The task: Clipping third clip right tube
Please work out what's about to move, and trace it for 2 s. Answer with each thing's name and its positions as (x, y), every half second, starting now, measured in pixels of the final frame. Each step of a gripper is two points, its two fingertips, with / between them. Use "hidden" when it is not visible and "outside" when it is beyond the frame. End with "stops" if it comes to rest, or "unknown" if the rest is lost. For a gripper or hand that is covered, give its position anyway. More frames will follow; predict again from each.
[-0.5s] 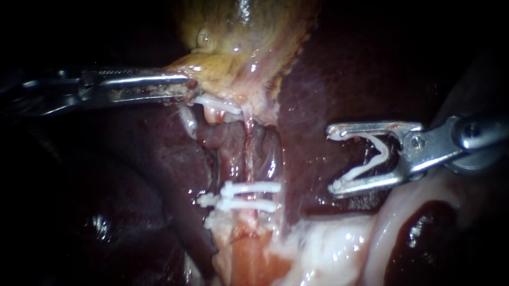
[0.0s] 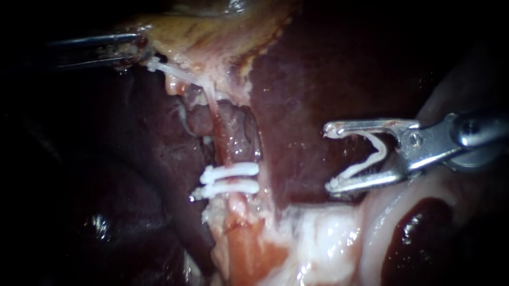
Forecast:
white surgical clip: (363, 156) (297, 139) (241, 122) (225, 115) (216, 110)
left gripper: (146, 38)/(151, 56) (151, 45)/(156, 62) stops
right gripper: (324, 130)/(327, 188) (264, 118)/(256, 168) (213, 102)/(200, 148) (194, 96)/(179, 141) (185, 99)/(172, 129)

